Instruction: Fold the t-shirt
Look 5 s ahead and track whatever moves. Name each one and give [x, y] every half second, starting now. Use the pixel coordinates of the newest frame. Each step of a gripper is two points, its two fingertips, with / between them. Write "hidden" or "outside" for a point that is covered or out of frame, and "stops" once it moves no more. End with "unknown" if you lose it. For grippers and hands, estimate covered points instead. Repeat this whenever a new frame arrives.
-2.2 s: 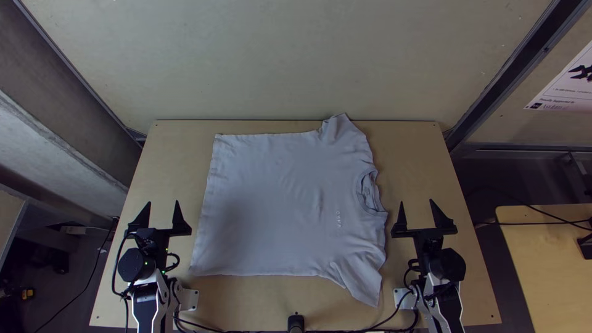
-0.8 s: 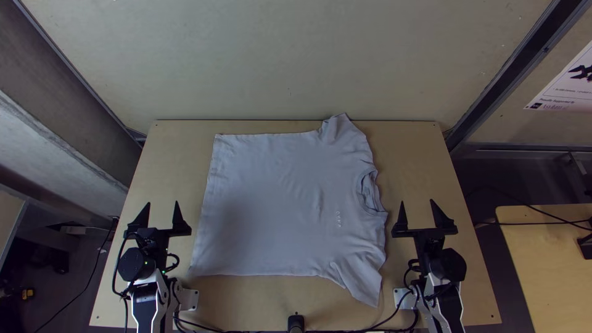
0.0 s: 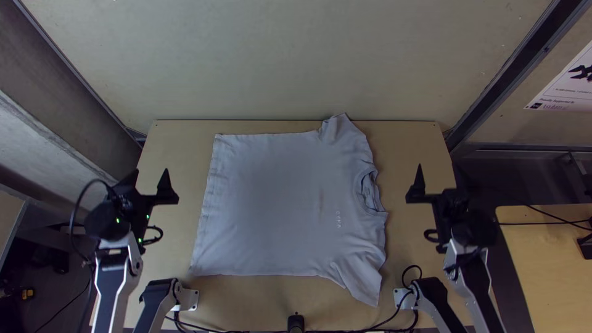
robot's left gripper: [139, 168]/[172, 168] [151, 132]/[181, 132] [175, 126]/[200, 124] [191, 132]/[214, 128] [199, 135]/[220, 131] [203, 139]/[224, 136] [203, 137]/[224, 135] [203, 138]/[224, 136] [204, 136]/[226, 134] [203, 136]/[225, 133] [203, 131]/[225, 129]
robot's right gripper: [416, 162]/[452, 160] [414, 114]/[450, 112] [390, 98]/[420, 98] [370, 111]/[395, 111] [365, 112]/[388, 115] [365, 110]/[389, 114] [364, 115]/[386, 119] [357, 125]/[378, 129] [347, 131]/[367, 133] [343, 129]/[363, 131] [349, 125]/[368, 128]

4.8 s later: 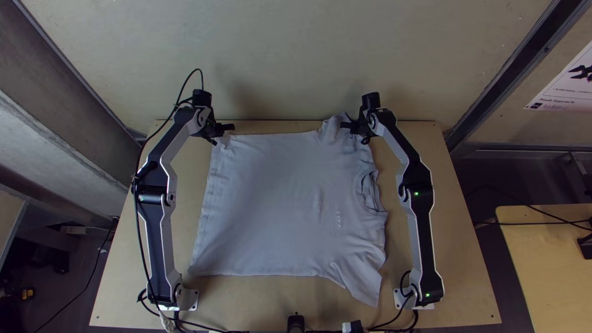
light grey t-shirt: [294, 205] [294, 205] [294, 209] [294, 217] [294, 221] stops
robot's left gripper: [204, 134]/[226, 132] [196, 134]/[218, 130] [203, 141]/[206, 141] [201, 156]/[201, 156] [202, 177]/[202, 177] [191, 183]/[214, 180] [180, 183]/[205, 182] [173, 229]/[199, 235] [170, 257]/[194, 268] [173, 263]/[196, 275] [181, 260]/[203, 273]
robot's right gripper: [344, 128]/[364, 131] [354, 119]/[375, 123] [358, 134]/[380, 137] [358, 152]/[382, 153] [361, 178]/[385, 178] [361, 195]/[384, 196] [374, 197]/[401, 199] [383, 217]/[412, 218] [381, 223]/[410, 221] [381, 226]/[410, 224] [382, 233]/[410, 230]

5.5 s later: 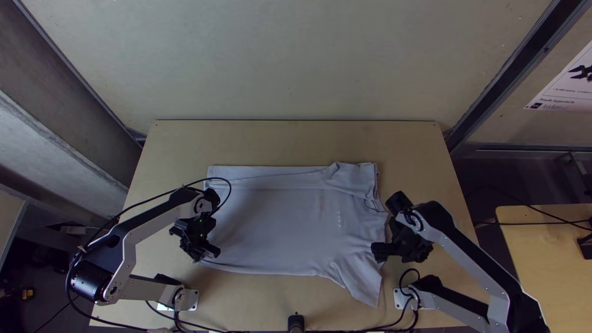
light grey t-shirt: [295, 222] [296, 221] [296, 221] [297, 218] [296, 206] [295, 197] [295, 194] stops
robot's left gripper: [183, 254]/[206, 265] [183, 255]/[206, 265] [183, 251]/[206, 261] [179, 241]/[203, 249] [178, 226]/[203, 230] [182, 196]/[207, 199] [188, 180]/[212, 183] [193, 172]/[216, 175] [191, 173]/[214, 171] [182, 176]/[198, 165] [184, 186]/[196, 174]
robot's right gripper: [375, 261]/[402, 260] [366, 273]/[393, 271] [361, 270]/[386, 268] [364, 266]/[390, 264] [374, 234]/[400, 235] [371, 206]/[397, 208] [366, 184]/[390, 187] [361, 174]/[384, 176] [371, 164]/[394, 169] [389, 142]/[415, 149] [395, 146]/[422, 154]

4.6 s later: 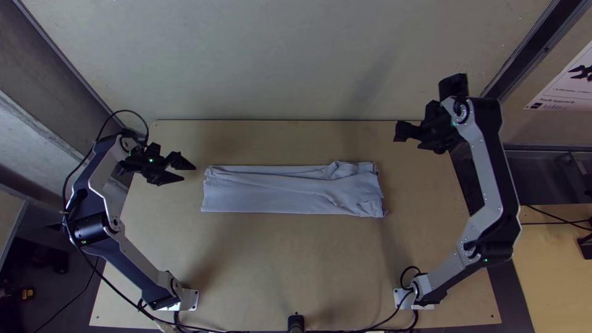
light grey t-shirt: [294, 190] [294, 190] [295, 190] [287, 189] [266, 188] [244, 187] [229, 187] [224, 187] [238, 186] [254, 188] [260, 188]
robot's left gripper: [181, 180]/[195, 168] [186, 189]/[198, 177] [207, 189]/[219, 179] [230, 187]/[247, 182] [229, 186]/[249, 183] [187, 187]/[208, 179] [144, 184]/[169, 180] [150, 173]/[178, 176] [182, 160]/[210, 167] [230, 168]/[254, 178] [257, 173]/[280, 181]
robot's right gripper: [392, 139]/[418, 146] [395, 148]/[422, 155] [396, 151]/[423, 158] [394, 159]/[420, 166] [385, 171]/[411, 178] [379, 174]/[404, 181] [379, 177]/[403, 183] [380, 176]/[405, 183] [383, 180]/[408, 187] [387, 181]/[412, 189] [387, 191]/[412, 198]

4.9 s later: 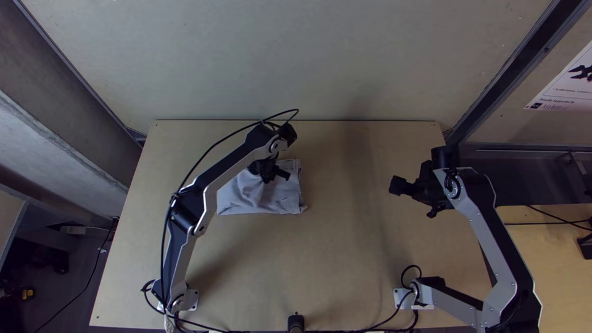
robot's left gripper: [247, 171]/[271, 180] [295, 176]/[320, 180] [292, 172]/[316, 175] [217, 128]/[246, 127] [129, 121]/[164, 118] [87, 143]/[127, 137] [99, 187]/[138, 183] [119, 192]/[154, 188] [146, 199]/[176, 196] [154, 204]/[183, 201] unknown
robot's right gripper: [387, 188]/[412, 196] [379, 204]/[404, 209] [383, 193]/[408, 198] [413, 140]/[445, 143] [449, 121]/[489, 125] [499, 152]/[548, 157] [499, 200]/[546, 203] [451, 194]/[491, 195] [409, 194]/[439, 193] [399, 200]/[427, 200] unknown

